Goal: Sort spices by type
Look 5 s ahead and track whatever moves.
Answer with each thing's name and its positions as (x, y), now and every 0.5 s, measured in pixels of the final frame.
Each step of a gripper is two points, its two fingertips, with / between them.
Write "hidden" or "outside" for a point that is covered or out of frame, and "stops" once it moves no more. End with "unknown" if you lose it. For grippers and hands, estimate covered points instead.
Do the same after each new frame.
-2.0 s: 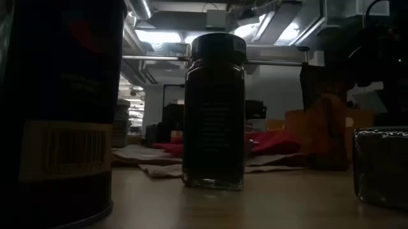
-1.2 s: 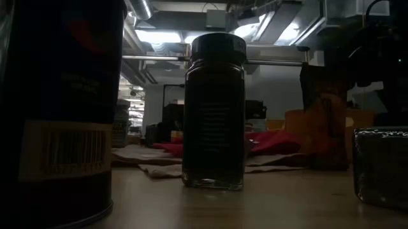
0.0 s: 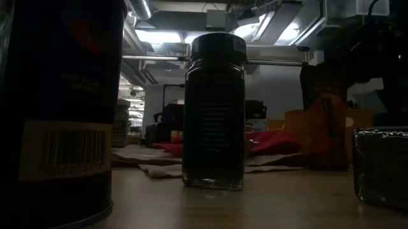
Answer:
right gripper: (320, 76)/(331, 80) (317, 56)/(328, 66) (312, 71)/(325, 74) (310, 87)/(331, 88) (308, 94)/(334, 95) (307, 95)/(334, 96) (307, 101)/(333, 102) (308, 106)/(334, 106) (310, 109)/(334, 108) stops

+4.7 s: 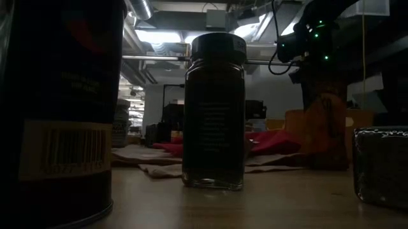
clear spice bottle with white cap: hidden hidden hidden hidden hidden hidden (300, 93) (295, 101) (289, 112) (282, 123) (281, 125)
right gripper: (312, 109)/(334, 108) (314, 109)/(332, 108) (316, 109)/(331, 109) (316, 111)/(330, 111) (316, 113)/(329, 113) (313, 104)/(326, 104) (301, 82)/(314, 84) (293, 86)/(305, 88) (286, 97)/(298, 98) (279, 108)/(290, 109) (284, 96)/(295, 97)

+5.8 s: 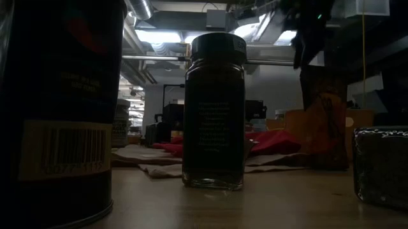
left gripper: outside outside outside outside outside outside (92, 83)/(117, 83) (96, 94)/(120, 94) (98, 100)/(121, 99) (99, 102)/(121, 100) (102, 103)/(121, 102)
right gripper: (295, 69)/(306, 69) (312, 38)/(321, 41) (328, 25)/(335, 28) (342, 31)/(349, 34) stops

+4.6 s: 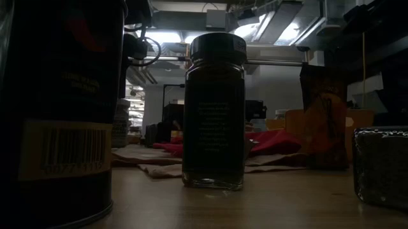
white-capped spice bottle with pale label: (119, 124) (119, 124) (121, 123) (120, 123) (119, 123) (119, 123) (119, 123) (119, 123) (123, 118) (130, 108) (137, 99)
left gripper: (99, 102)/(121, 101) (103, 104)/(121, 102) (115, 105)/(126, 103) (115, 104)/(125, 103) (115, 105)/(126, 102) (114, 104)/(127, 101) (114, 103)/(129, 100) (114, 102)/(130, 99) (117, 98)/(133, 95) (122, 91)/(138, 89) (126, 84)/(143, 84)

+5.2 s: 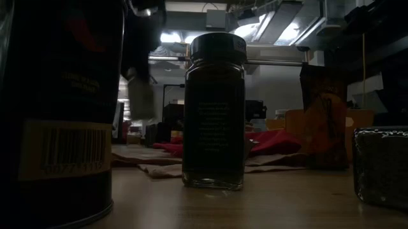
white-capped spice bottle with pale label: (140, 95) hidden hidden (254, 105) (255, 119) stops
left gripper: (128, 81)/(145, 81) (198, 83)/(212, 80) (224, 88)/(237, 83) (241, 99)/(253, 93) (243, 112)/(255, 108) (243, 114)/(256, 109) (244, 113)/(257, 108) (245, 113)/(258, 108) (244, 114)/(256, 109) (242, 114)/(255, 110) (240, 114)/(256, 109)

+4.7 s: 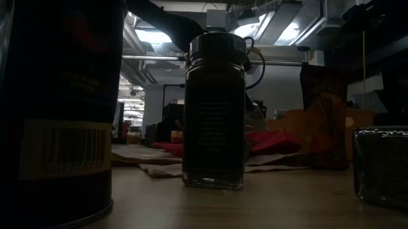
small glass spice jar: (134, 135) (134, 135) (134, 135) (134, 135) (134, 135) (134, 135) (134, 135) (135, 133) (136, 130) (166, 108) hidden
left gripper: (241, 114)/(254, 110) (238, 114)/(259, 108) (225, 112)/(248, 107) (195, 111)/(213, 108) (165, 110)/(177, 108) (138, 121)/(150, 122) (127, 132)/(140, 132) (128, 131)/(140, 132) (131, 127)/(142, 129) (159, 108)/(171, 106) (190, 98)/(202, 93)

